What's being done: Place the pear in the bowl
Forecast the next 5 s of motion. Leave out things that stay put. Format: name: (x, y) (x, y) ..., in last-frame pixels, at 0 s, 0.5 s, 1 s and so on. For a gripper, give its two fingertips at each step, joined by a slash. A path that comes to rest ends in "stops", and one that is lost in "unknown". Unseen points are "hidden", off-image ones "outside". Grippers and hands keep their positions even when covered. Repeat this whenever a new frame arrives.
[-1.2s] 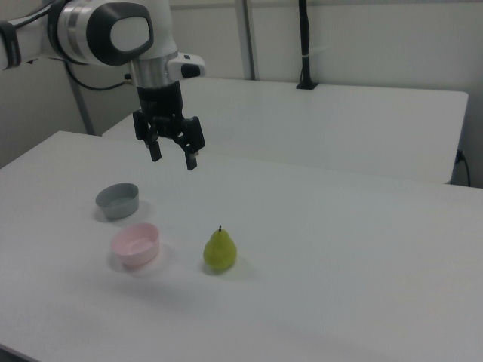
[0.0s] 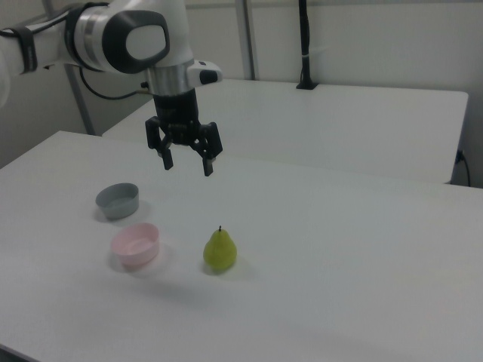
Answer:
green pear: (220, 251) (220, 251) (220, 251) (220, 251) (222, 247) (218, 230) (207, 197) (184, 203) (158, 216) (132, 228) (135, 234)
gripper: (208, 174)/(172, 169) (220, 204)/(186, 200) (230, 234)/(195, 234) (235, 252)/(200, 253) (233, 255)/(206, 256) (237, 229)/(209, 230) (222, 198)/(193, 199) (168, 187)/(141, 191) (140, 194)/(113, 199) (141, 229)/(115, 234) (144, 234)/(117, 239)

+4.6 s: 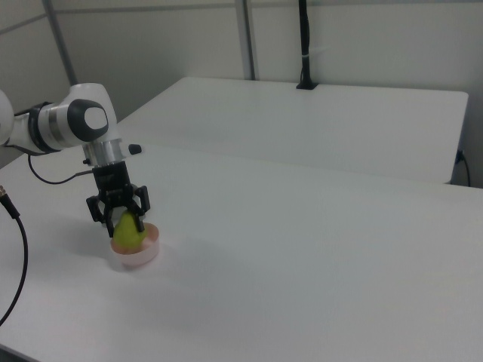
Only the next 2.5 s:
green pear: (129, 230) (135, 234) (139, 236) stops
gripper: (141, 231)/(115, 236) (145, 234)/(117, 239) (148, 224)/(115, 230) (160, 184)/(126, 188) (193, 171)/(158, 171) (223, 169)/(188, 166)

